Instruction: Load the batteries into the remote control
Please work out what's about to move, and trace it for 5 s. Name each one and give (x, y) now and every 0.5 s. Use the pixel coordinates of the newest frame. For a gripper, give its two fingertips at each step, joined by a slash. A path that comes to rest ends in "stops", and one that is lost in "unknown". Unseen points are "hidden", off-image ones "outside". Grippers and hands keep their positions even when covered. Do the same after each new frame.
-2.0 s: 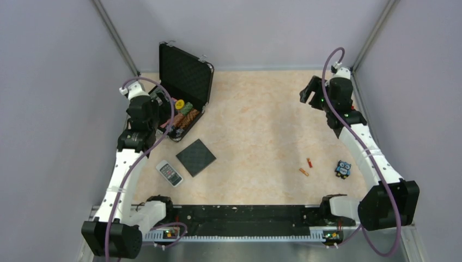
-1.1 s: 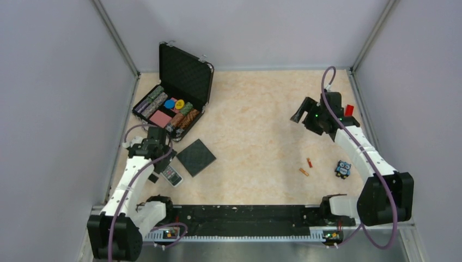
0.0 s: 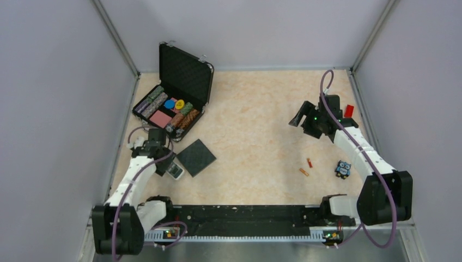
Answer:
white remote control: (170, 167) (197, 131) (228, 109) (232, 99) (234, 98) (237, 103) (236, 105) (238, 109) (238, 116) (235, 126) (233, 133)
robot's left gripper: (165, 170)/(171, 160) (194, 132)/(200, 125) (228, 108)/(231, 104) (234, 97)/(234, 94) (237, 96)/(236, 94) (239, 100)/(239, 98) (239, 102)/(240, 100) (240, 107)/(242, 106) (241, 112)/(242, 112) (237, 124)/(236, 125) (238, 129)/(236, 131)
robot's right gripper: (290, 123)/(303, 130) (264, 120)/(276, 124) (243, 121)/(248, 117) (234, 121)/(235, 117) (229, 115)/(230, 112) (225, 114)/(228, 113) (224, 115)/(227, 115) (222, 120)/(228, 121) (247, 112)/(254, 107) (256, 121)/(259, 96) (250, 131)/(242, 102)

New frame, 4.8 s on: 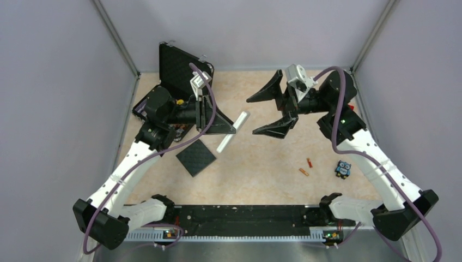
white remote control: (232, 132) (234, 135) (235, 136) (231, 123) (230, 111) (230, 109) (230, 114) (229, 117) (227, 119) (229, 124) (228, 128)
white battery cover: hidden hidden (248, 124) (244, 114) (243, 106) (244, 105) (244, 110) (243, 114) (240, 116) (242, 123) (242, 126)
robot's left gripper: (238, 128)/(236, 129) (239, 131)/(237, 133) (241, 132)/(239, 134) (240, 125)/(240, 130) (234, 118)/(238, 120) (234, 116)/(235, 116) (235, 124)/(237, 124) (228, 121)/(230, 120) (229, 125)/(231, 124) (234, 131)/(236, 130) (232, 132)/(234, 131)
robot's right gripper: (252, 130)/(247, 101) (247, 131)/(239, 110) (244, 129)/(239, 120) (239, 121)/(238, 118) (238, 104)/(238, 103) (240, 104)/(240, 104) (244, 113)/(245, 113) (250, 119)/(252, 120) (249, 118)/(253, 120) (242, 122)/(250, 124) (243, 125)/(245, 126)

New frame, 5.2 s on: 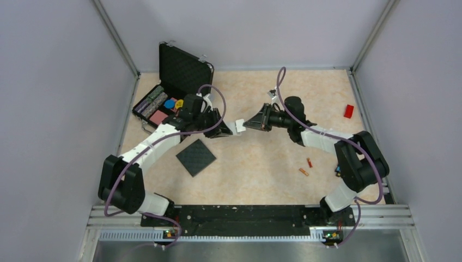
white remote control: (227, 129) (222, 134) (225, 135) (227, 134) (230, 134) (230, 127) (231, 118) (228, 119) (226, 123) (221, 129) (219, 131)
white battery cover: (240, 126) (251, 132) (260, 140) stops
robot's left gripper: (229, 134)/(232, 133) (225, 139)/(228, 138) (228, 139)/(230, 140) (227, 140)/(228, 142) (231, 140)/(232, 141) (231, 132)/(232, 134) (227, 119)/(227, 119) (230, 116)/(231, 114) (229, 115)/(230, 115) (223, 123)/(225, 123) (222, 125)/(224, 125)
robot's right gripper: (244, 125)/(244, 125) (254, 131)/(254, 131) (266, 138)/(275, 142) (260, 133)/(272, 135) (245, 132)/(248, 127) (243, 125)/(243, 124) (246, 117)/(246, 117) (242, 119)/(242, 120) (239, 123)/(240, 123) (274, 133)/(282, 137) (300, 158)/(309, 162)

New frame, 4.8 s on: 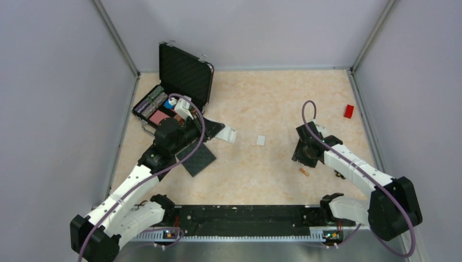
white remote control: (219, 131) (219, 131) (219, 131) (219, 130) (219, 133) (219, 134) (219, 135) (219, 135) (224, 129) (223, 119) (220, 111)
orange battery: (304, 172) (304, 172) (304, 172) (304, 172) (302, 175) (300, 177) (299, 177) (297, 177) (273, 135) (253, 101) (239, 101)
robot's left gripper: (221, 125)/(224, 125) (221, 125)/(224, 125) (221, 125)/(223, 124) (220, 124)/(222, 124) (221, 125)/(223, 125) (221, 129)/(223, 128) (220, 129)/(222, 128) (220, 129)/(222, 129) (225, 122)/(226, 121) (225, 111)/(224, 110) (222, 103)/(221, 101)
robot's right gripper: (296, 159)/(304, 163) (299, 162)/(308, 165) (291, 164)/(308, 168) (292, 165)/(305, 169) (288, 169)/(302, 174) (293, 177)/(300, 179) (295, 176)/(300, 177) (298, 174)/(299, 174) (274, 131)/(274, 132) (253, 96)/(254, 96) (231, 100)/(231, 100)

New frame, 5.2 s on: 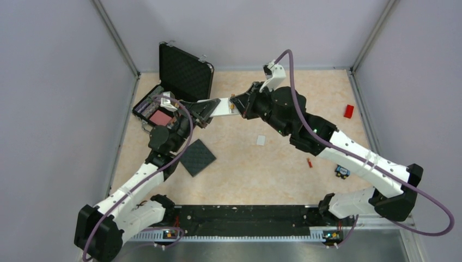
orange battery: (232, 103) (233, 103) (232, 103) (233, 107) hidden hidden (232, 110) stops
robot's right gripper: (232, 98)/(233, 98) (232, 98)/(232, 98) (230, 100)/(231, 100) (228, 104)/(232, 103) (228, 103)/(234, 103) (222, 102)/(243, 103) (234, 99)/(252, 105) (230, 95)/(243, 104) (231, 99)/(238, 104) (230, 103)/(235, 107) (229, 100)/(233, 103)

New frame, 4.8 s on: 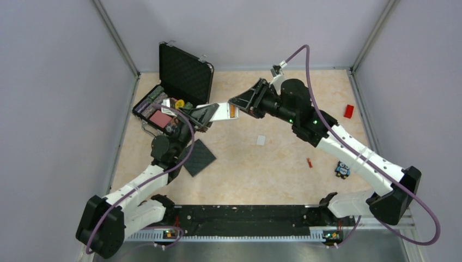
robot's right gripper: (230, 101)/(233, 104) (228, 100)/(232, 103) (226, 102)/(231, 105) (223, 103)/(235, 109) (226, 97)/(235, 103) (229, 98)/(232, 101) (229, 98)/(230, 99) (229, 100)/(236, 104) (224, 100)/(231, 105) (280, 110)/(292, 119) (302, 146)/(317, 153)

